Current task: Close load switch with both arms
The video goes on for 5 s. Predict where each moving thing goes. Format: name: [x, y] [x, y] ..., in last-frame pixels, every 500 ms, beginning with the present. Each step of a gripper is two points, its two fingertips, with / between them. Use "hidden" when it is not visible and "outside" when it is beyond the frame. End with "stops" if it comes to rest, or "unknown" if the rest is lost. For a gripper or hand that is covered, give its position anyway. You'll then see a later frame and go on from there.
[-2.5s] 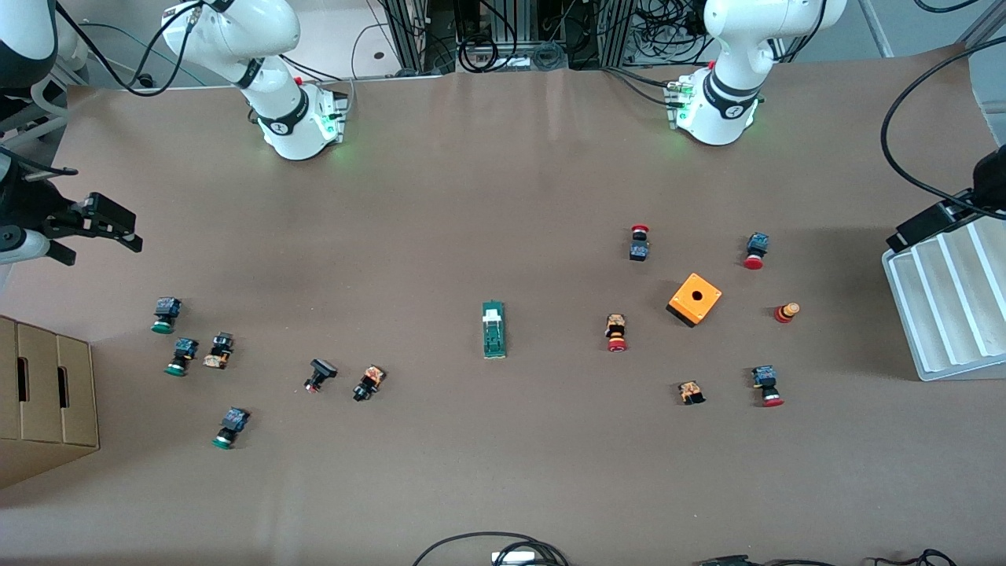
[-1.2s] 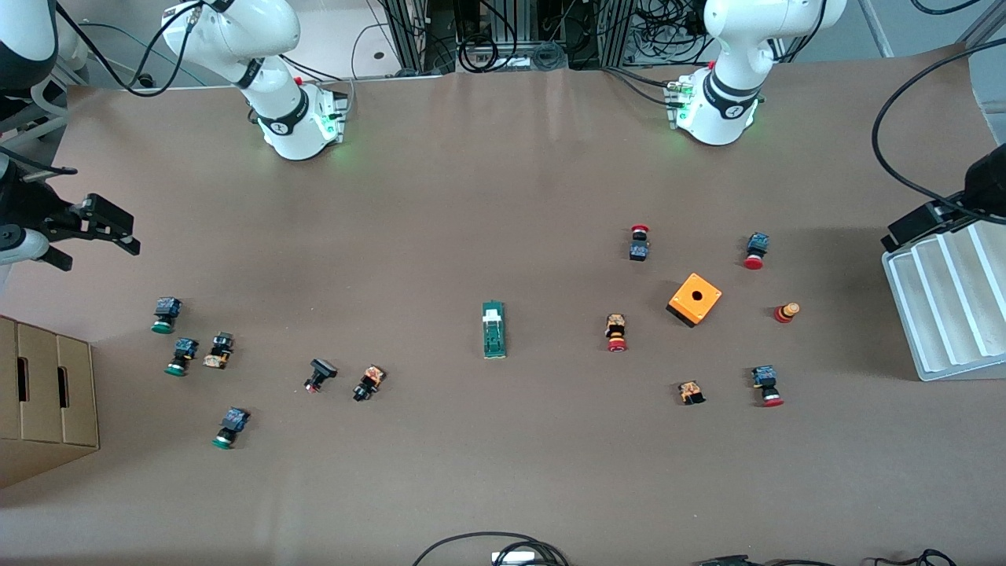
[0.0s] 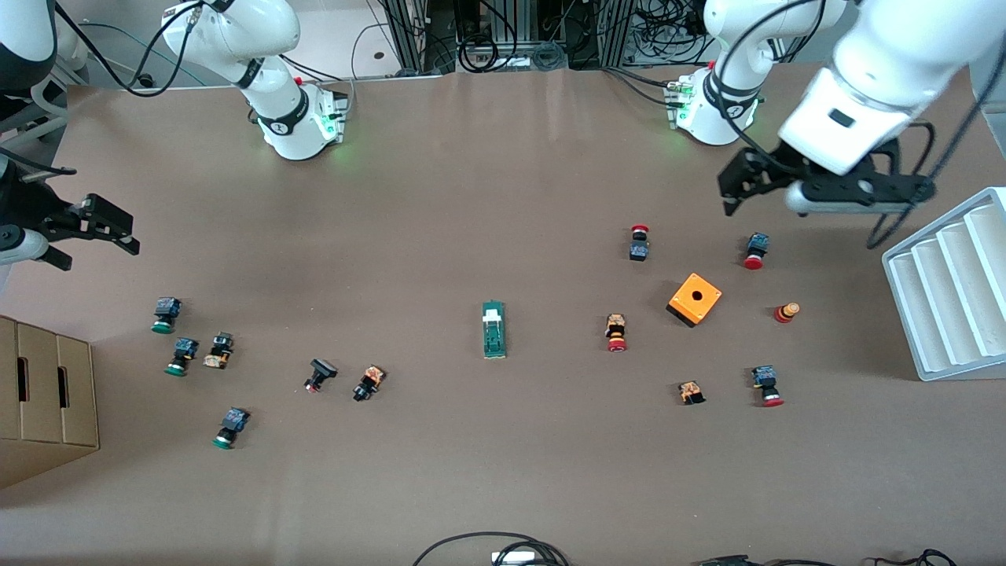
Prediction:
robot's left gripper: [729, 210]/[797, 210] [666, 187]/[735, 190] [632, 190]/[701, 188] [583, 172]/[649, 166] [540, 178]/[600, 167] [516, 185]/[573, 175] [504, 204]/[556, 192] [490, 229]/[541, 218] [471, 245]/[520, 237] [473, 270]/[518, 263] [472, 283]/[517, 276]

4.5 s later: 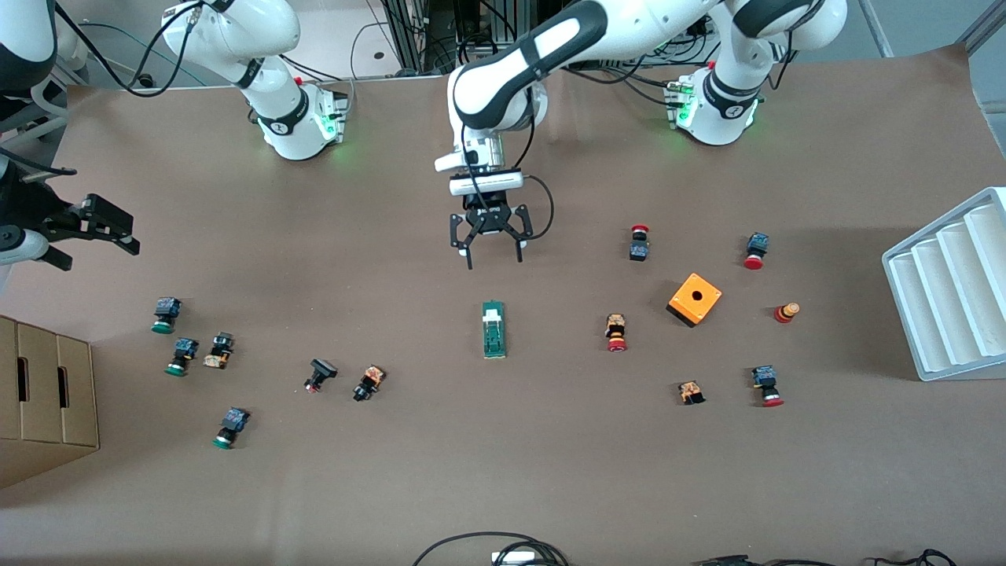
robot's left gripper: [473, 270]/[518, 263] [472, 283]/[516, 276] [466, 303]/[509, 296] [467, 319]/[509, 314] [468, 323]/[509, 318] [472, 323]/[512, 318] [472, 322]/[512, 316] [471, 324]/[511, 319] [472, 325]/[512, 320] [476, 328]/[515, 322] [479, 331]/[511, 326]
robot's right gripper: [74, 264]/[136, 250] [74, 264]/[136, 250] [73, 264]/[135, 250] [70, 267]/[131, 254] [70, 267]/[132, 254] [77, 264]/[137, 251] [91, 261]/[149, 247] [97, 264]/[154, 249] [100, 266]/[156, 251] [145, 283]/[196, 272] [236, 286]/[286, 291]

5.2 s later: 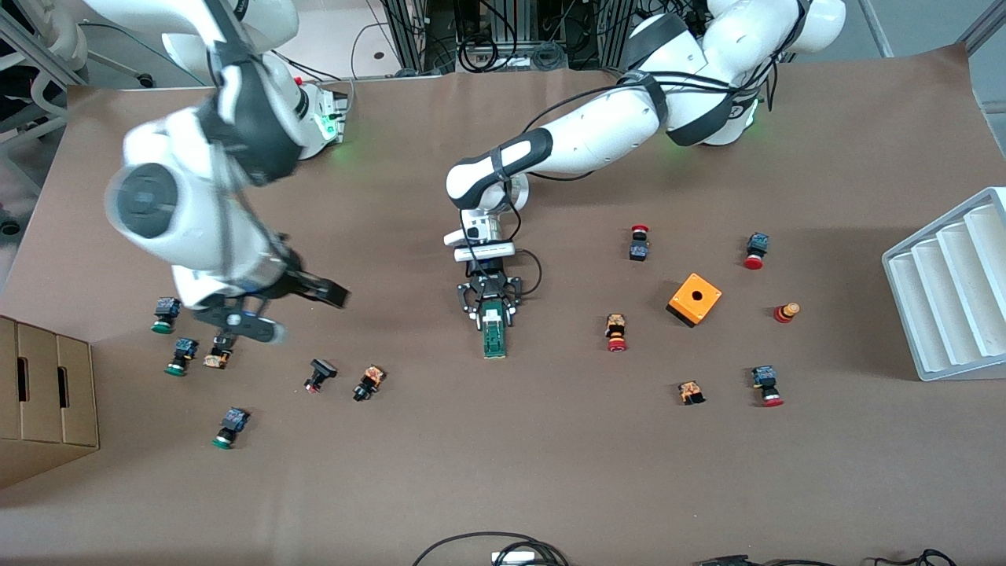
robot's right gripper: [291, 288]/[338, 303] [387, 303]/[420, 335] [442, 307]/[462, 345] [472, 310]/[487, 341] [480, 309]/[490, 333] [486, 300]/[495, 323] [486, 306]/[494, 328] [491, 310]/[497, 329] stops

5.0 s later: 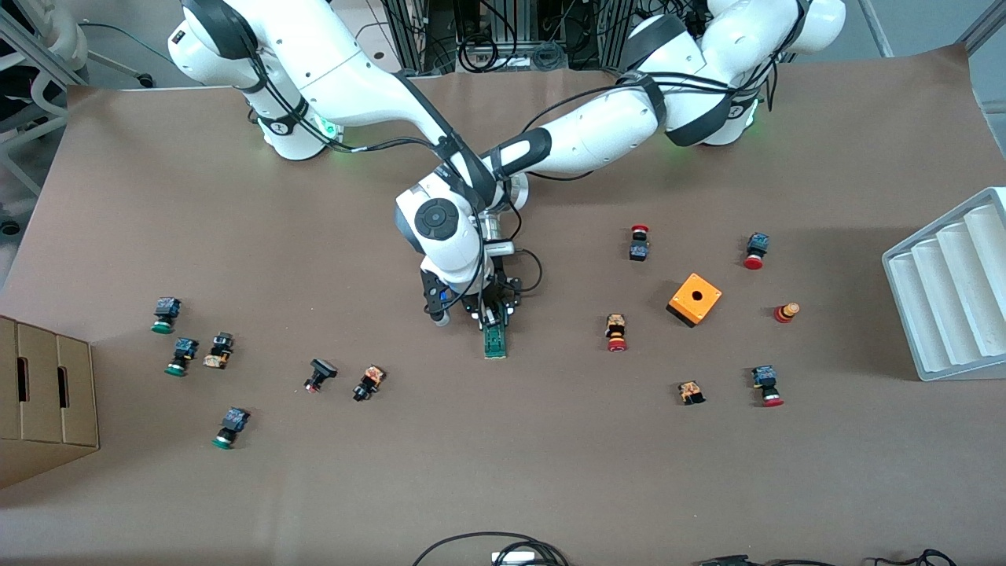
robot's right gripper: [496, 311]/[499, 322] [496, 312]/[499, 322] [496, 312]/[499, 322] [498, 317]/[501, 328] [499, 328]/[502, 339] [499, 334]/[501, 343] [500, 338]/[501, 346] [498, 349]/[500, 358] [490, 366]/[492, 375] [492, 368]/[493, 378] [477, 371]/[479, 388]

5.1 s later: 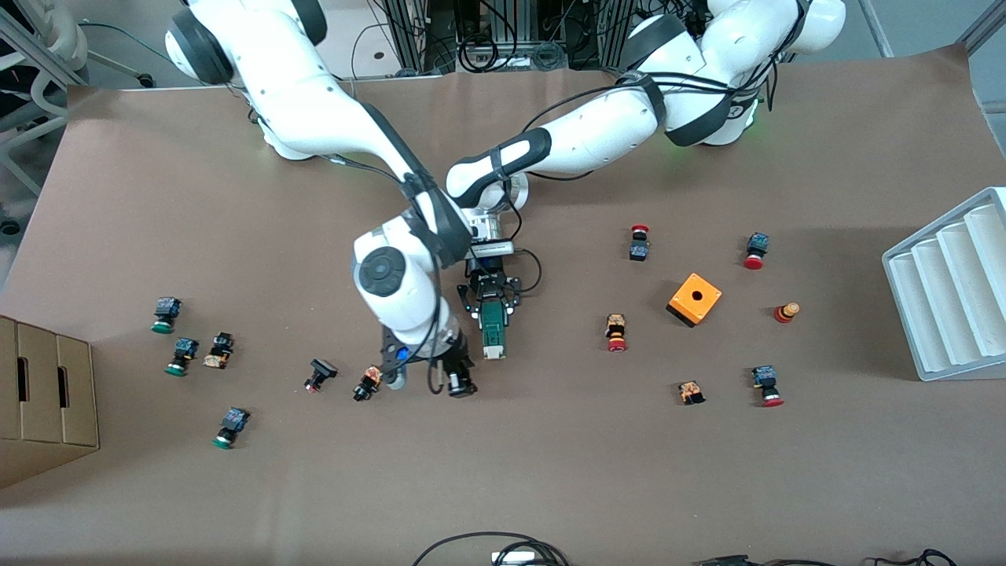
robot's left gripper: [483, 332]/[506, 328] [479, 331]/[509, 327] [476, 328]/[515, 320] [469, 317]/[508, 308] [457, 294]/[498, 284] [457, 269]/[501, 256] [472, 244]/[522, 230] [514, 225]/[571, 212] [580, 237]/[643, 226] [647, 258]/[714, 245] [731, 285]/[802, 276]
robot's right gripper: [470, 369]/[473, 391] [404, 333]/[423, 375] [307, 294]/[345, 325] [155, 260]/[203, 268] [67, 222]/[124, 216] [45, 229]/[104, 221] [31, 228]/[91, 221] [19, 226]/[79, 220] [22, 230]/[83, 220] [29, 235]/[90, 219] [50, 219]/[106, 214]

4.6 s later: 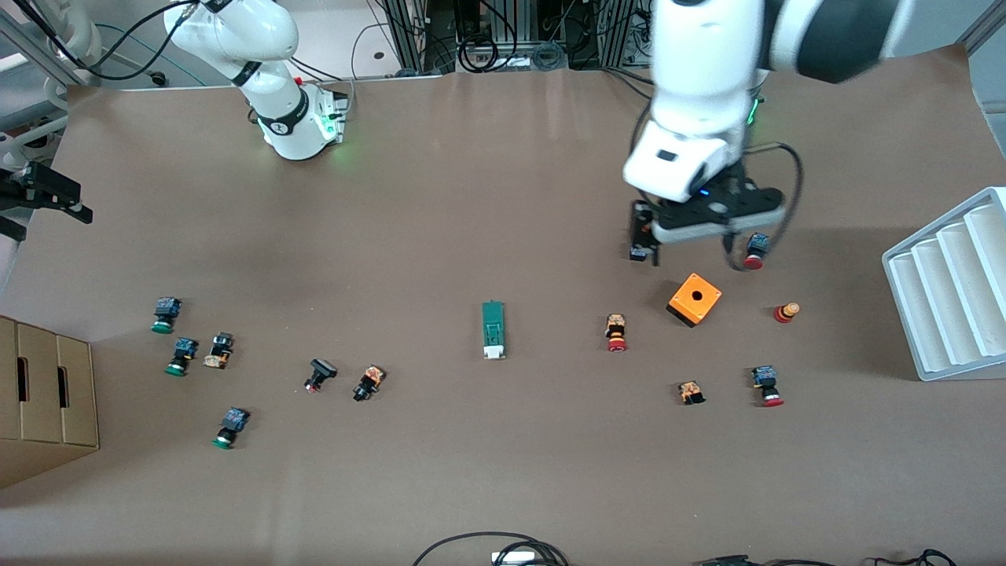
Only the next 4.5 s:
robot's left gripper: [660, 262]/[726, 250] [741, 287]/[812, 279] [794, 300]/[862, 286] [840, 300]/[904, 282] [856, 284]/[919, 265] [874, 279]/[933, 261] [910, 239]/[972, 222] [907, 240]/[969, 223] [902, 234]/[963, 217] [894, 231]/[954, 214]
robot's right gripper: [29, 234]/[90, 219] [55, 218]/[111, 213] [91, 210]/[148, 204] [89, 215]/[146, 209] [94, 229]/[152, 222] [92, 242]/[150, 236] stops

